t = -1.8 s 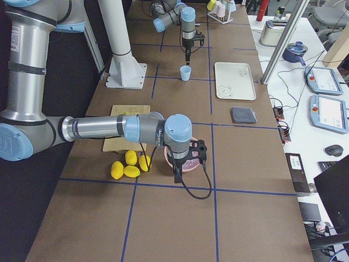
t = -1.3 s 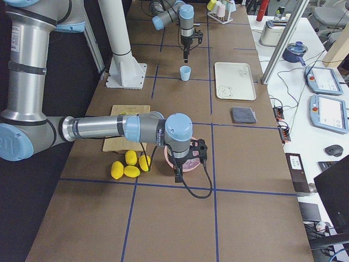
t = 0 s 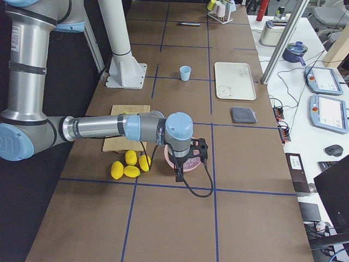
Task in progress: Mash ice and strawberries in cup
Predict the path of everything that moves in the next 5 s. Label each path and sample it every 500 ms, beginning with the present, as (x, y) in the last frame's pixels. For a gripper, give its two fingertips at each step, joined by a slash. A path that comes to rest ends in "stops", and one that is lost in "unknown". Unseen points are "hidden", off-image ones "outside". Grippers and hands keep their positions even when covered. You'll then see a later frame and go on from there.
metal muddler with black tip: (189, 24) (189, 24) (189, 24) (189, 24) (189, 24) (189, 24) (189, 24) (189, 24) (190, 24) (191, 24) (197, 26)
robot's left gripper: outside/(201, 4) outside outside outside/(196, 4) (196, 11)/(195, 15) (195, 19)/(194, 23) (194, 22)/(193, 26) (193, 24)/(192, 28) (193, 26)/(193, 28) (194, 27)/(194, 28) (203, 26)/(202, 28)

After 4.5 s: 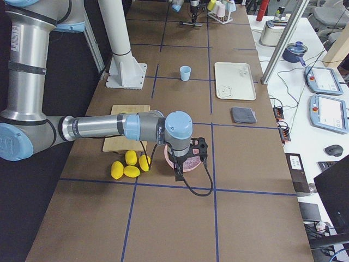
metal muddler with black tip: (191, 24) (197, 26) (203, 28) (207, 31) (197, 39) (190, 45) (187, 50) (187, 55) (187, 60) (186, 62) (184, 64)
robot's left gripper: (195, 27)/(194, 28) (203, 26)/(202, 28) (215, 26)/(213, 27) (212, 33)/(209, 33) (201, 40)/(197, 40) (195, 40)/(191, 40) (190, 45)/(186, 46) (190, 52)/(186, 53) (191, 56)/(187, 57) (187, 60)/(184, 61) (187, 61)/(183, 62)

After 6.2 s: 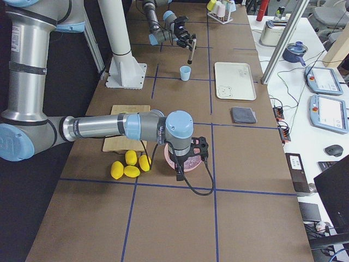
metal muddler with black tip: (192, 51) (195, 49) (198, 46) (202, 36) (207, 19) (205, 15) (201, 15) (197, 16) (194, 18) (193, 21) (193, 22)
robot's left gripper: (196, 49)/(192, 50) (199, 52)/(195, 54) (203, 50)/(200, 52) (207, 42)/(205, 45) (213, 23)/(212, 25) (208, 10)/(208, 12) (200, 13)/(200, 15) (199, 18)/(199, 20) (198, 20)/(198, 22) (196, 24)/(196, 26) (196, 23)/(196, 27)

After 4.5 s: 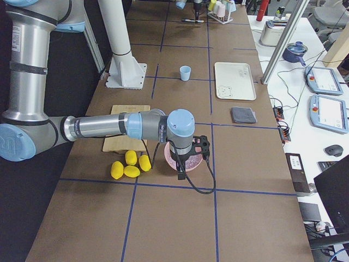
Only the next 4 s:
robot's left gripper: (196, 24)/(196, 26) (196, 23)/(196, 27) (199, 17)/(197, 22) outside/(203, 4) outside outside outside outside outside

